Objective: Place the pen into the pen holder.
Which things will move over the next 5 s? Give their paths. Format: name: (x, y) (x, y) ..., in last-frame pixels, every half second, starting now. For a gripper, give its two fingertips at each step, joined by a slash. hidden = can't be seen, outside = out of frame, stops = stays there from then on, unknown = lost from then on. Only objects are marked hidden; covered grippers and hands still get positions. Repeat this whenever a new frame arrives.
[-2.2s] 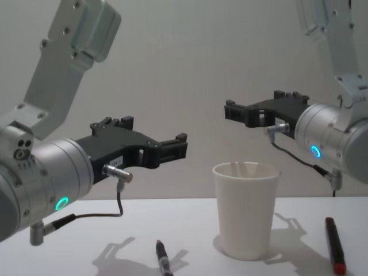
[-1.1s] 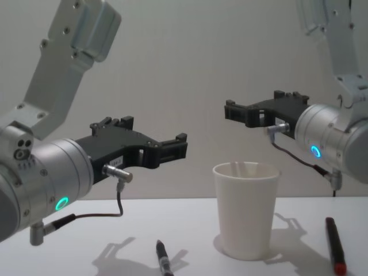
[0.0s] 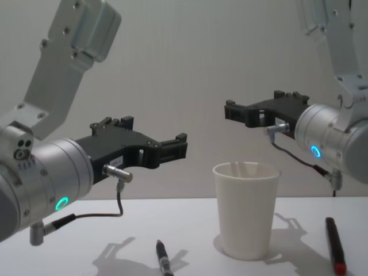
right gripper: (228, 109)/(279, 98) (228, 109)/(279, 98) (233, 112)/(283, 100) (257, 124)/(308, 113) (289, 141)/(342, 129) (306, 149)/(357, 138) (319, 155)/(367, 144) (317, 150)/(367, 142) (315, 145)/(366, 139) (318, 142)/(367, 139) (326, 160)/(367, 159)

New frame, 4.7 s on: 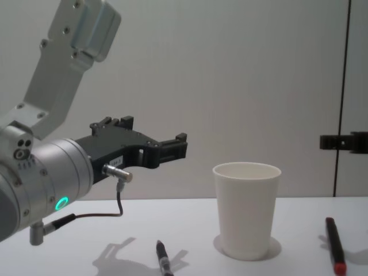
right gripper: (323, 142)/(367, 140) (327, 172)/(367, 171) (319, 202)/(366, 202) (307, 219)/(357, 219) (302, 227)/(352, 228) (303, 227)/(351, 228) (305, 227)/(349, 228) (306, 228)/(347, 228) (308, 228)/(345, 229) (310, 228)/(342, 229) (313, 228)/(339, 229)

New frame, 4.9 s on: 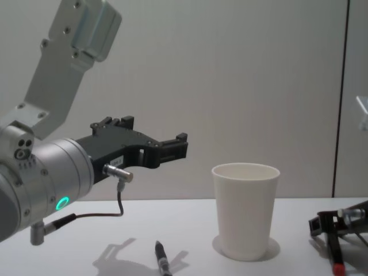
black marker with red ends: (335, 246) (335, 247) (340, 246) (343, 246) (343, 243) (343, 215) (340, 169) (327, 109) (287, 80) (247, 52) (243, 82)
right gripper: (312, 228)/(340, 229) (315, 228)/(336, 229) (317, 229)/(331, 228) (319, 229)/(329, 228) (318, 224)/(328, 223) (319, 196)/(329, 195) (318, 150)/(328, 149) (306, 89)/(316, 88) (267, 62)/(279, 60) (228, 34)/(241, 32) (224, 65)/(238, 60)

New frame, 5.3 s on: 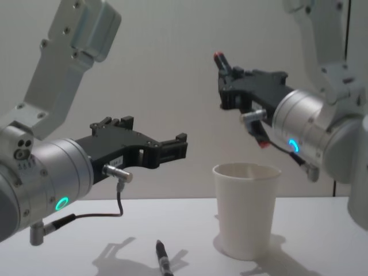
black marker with red ends: (241, 100) (236, 126) (237, 141) (238, 156) (240, 171) (247, 187) (261, 196) stops
right gripper: (222, 83)/(236, 78) (217, 109)/(231, 103) (218, 122)/(232, 117) (219, 127)/(239, 120) (220, 132)/(245, 123) (219, 136)/(253, 124) (212, 136)/(260, 120) (225, 92)/(280, 78) (257, 56)/(313, 44) (293, 43)/(350, 30) (301, 43)/(356, 30)

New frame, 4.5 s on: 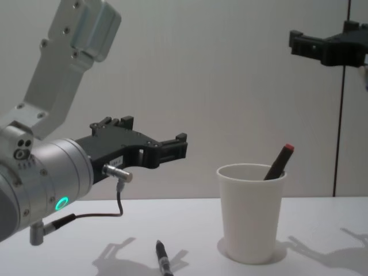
right gripper: (293, 43)/(350, 30) (301, 43)/(356, 30) (306, 43)/(361, 30) (306, 43)/(361, 30) (307, 44)/(362, 30) (307, 44)/(362, 30) (307, 44)/(362, 30) (308, 51)/(363, 38) (311, 88)/(365, 76) (315, 125)/(367, 114) (319, 155)/(367, 144)

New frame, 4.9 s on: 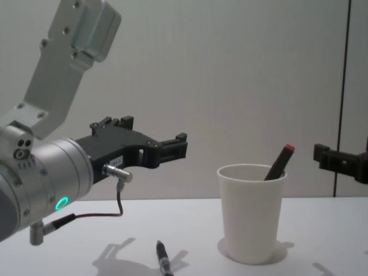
left gripper: (129, 124)/(183, 145) (130, 155)/(184, 171) (130, 185)/(186, 197) (131, 216)/(187, 223) (134, 228)/(189, 240) (137, 238)/(191, 253) (136, 244)/(190, 259) (136, 246)/(190, 261) (138, 247)/(188, 261) (142, 247)/(186, 261) (145, 248)/(183, 260)

